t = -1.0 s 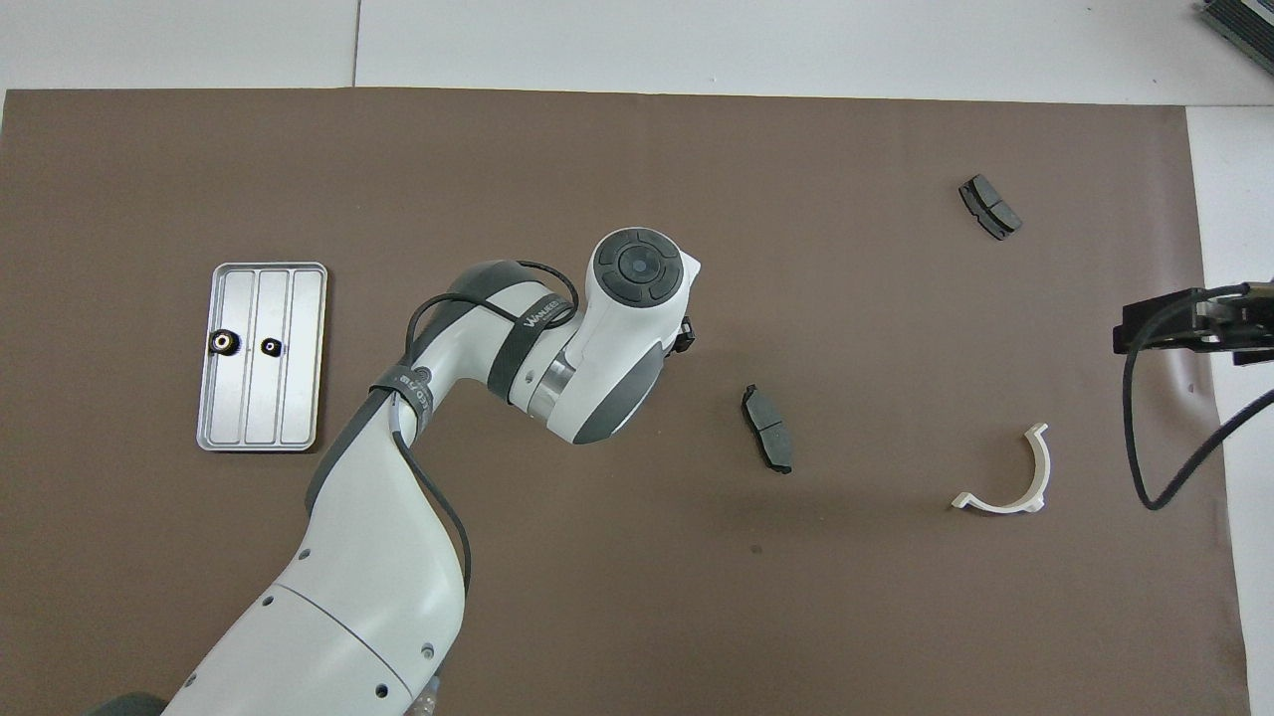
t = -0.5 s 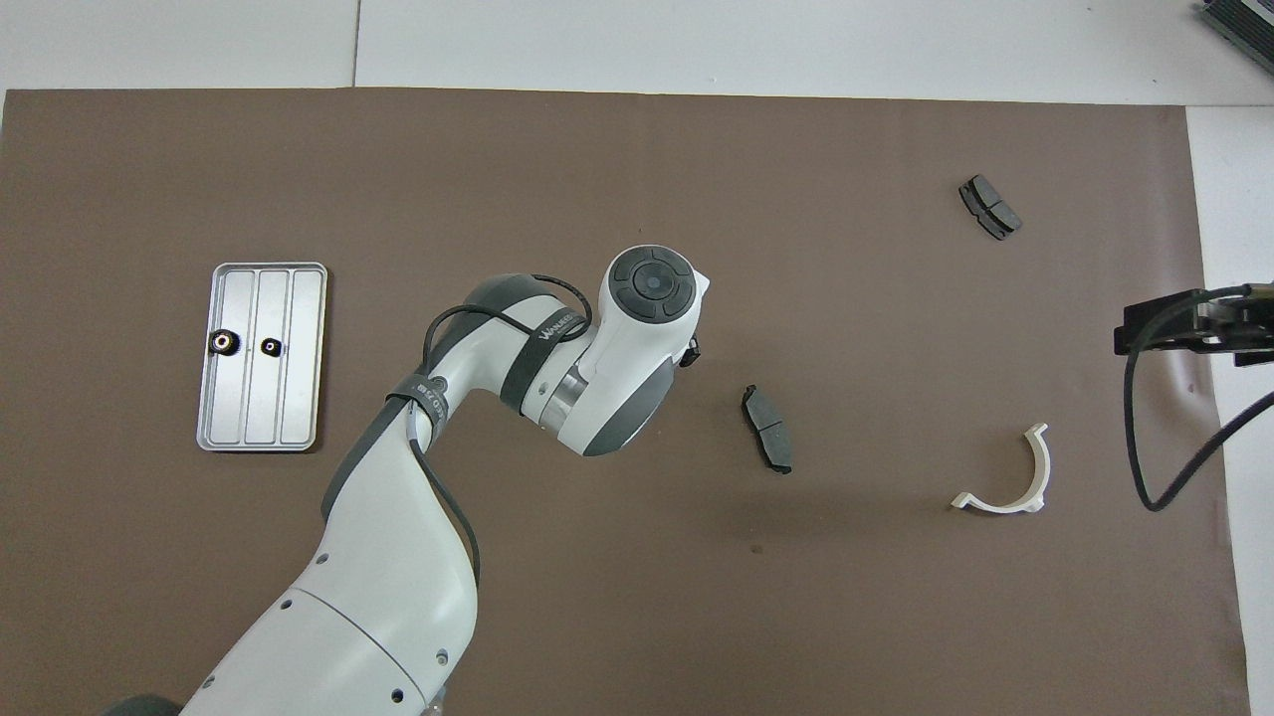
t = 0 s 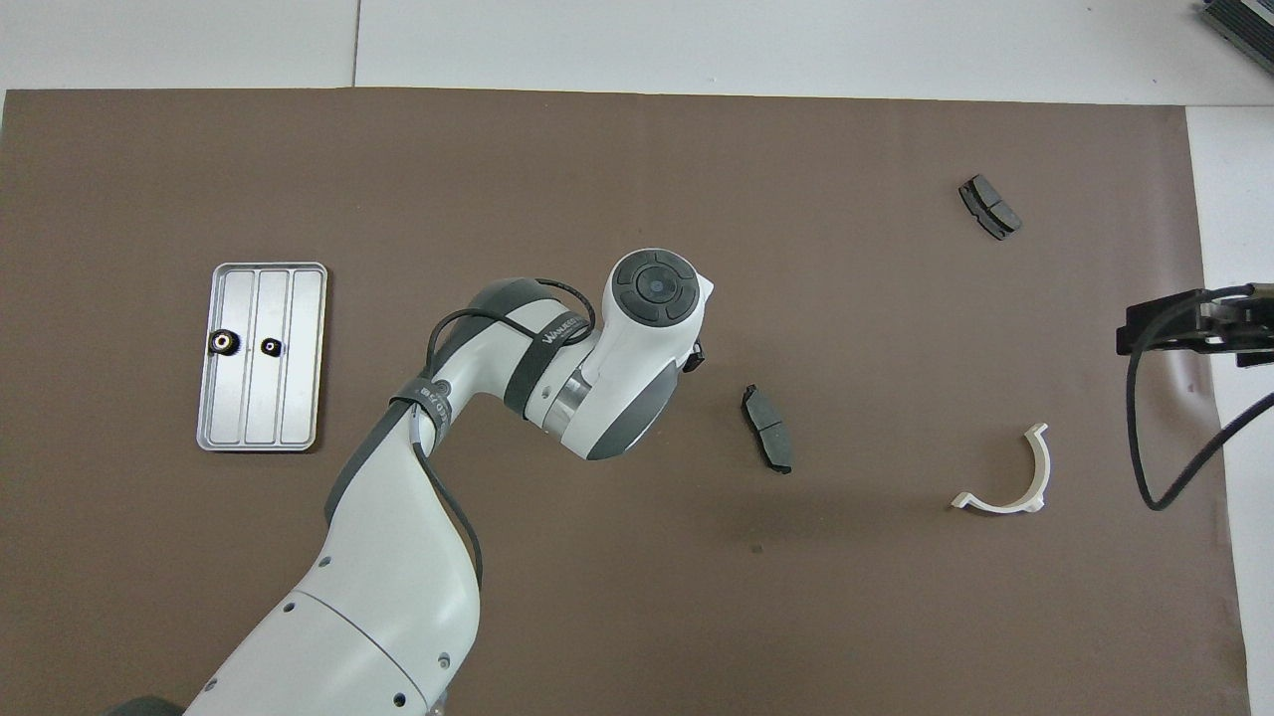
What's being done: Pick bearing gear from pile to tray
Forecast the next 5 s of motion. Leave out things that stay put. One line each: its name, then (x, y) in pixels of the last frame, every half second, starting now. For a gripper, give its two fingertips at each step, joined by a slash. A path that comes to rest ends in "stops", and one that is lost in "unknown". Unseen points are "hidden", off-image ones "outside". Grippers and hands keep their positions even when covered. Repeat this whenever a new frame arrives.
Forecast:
black bearing gear: hidden hidden hidden (392, 268) (288, 283) (265, 305) (281, 315) stops
robot's left gripper: (657, 370)/(616, 381) (649, 378)/(623, 385) (625, 362)/(600, 370) (471, 282)/(444, 292) (258, 274)/(228, 278) (265, 307)/(237, 309) (293, 311)/(243, 312) (273, 298)/(215, 300) (199, 277)/(111, 280) (106, 326)/outside (30, 352)/outside

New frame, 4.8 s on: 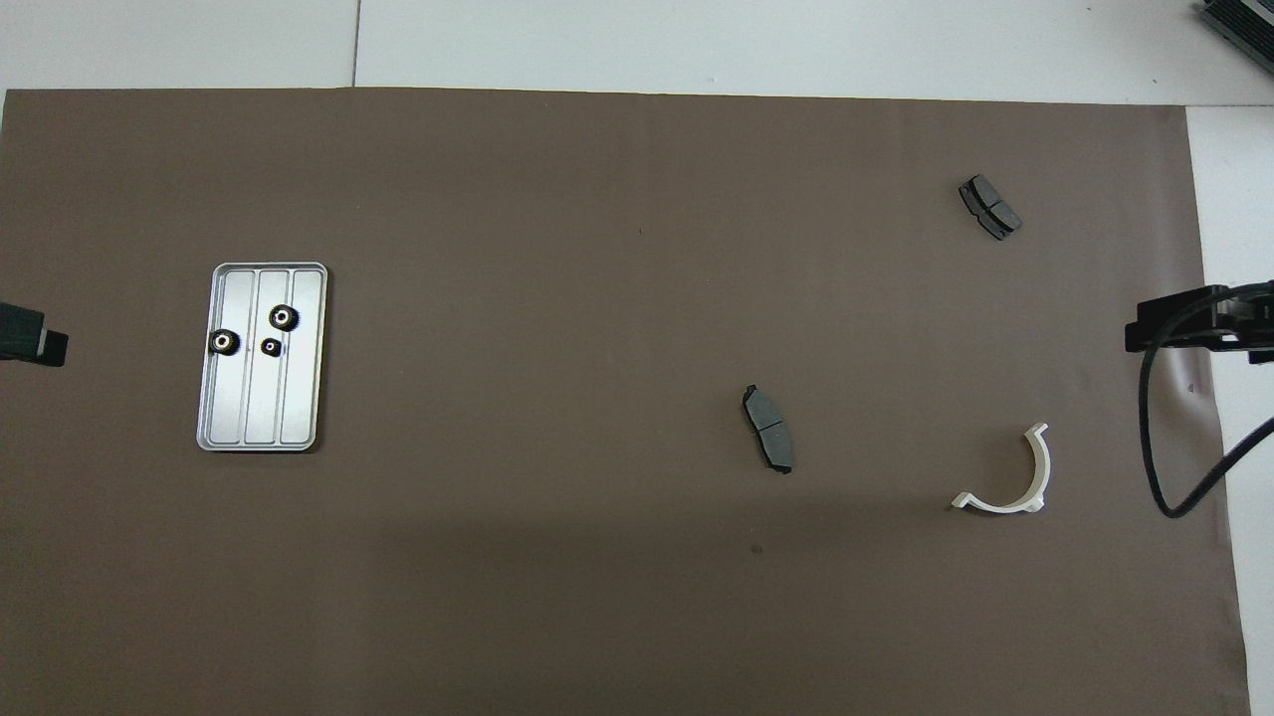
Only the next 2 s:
robot's left gripper: (41, 349)/outside (27, 335)/outside (68, 326)/outside stops

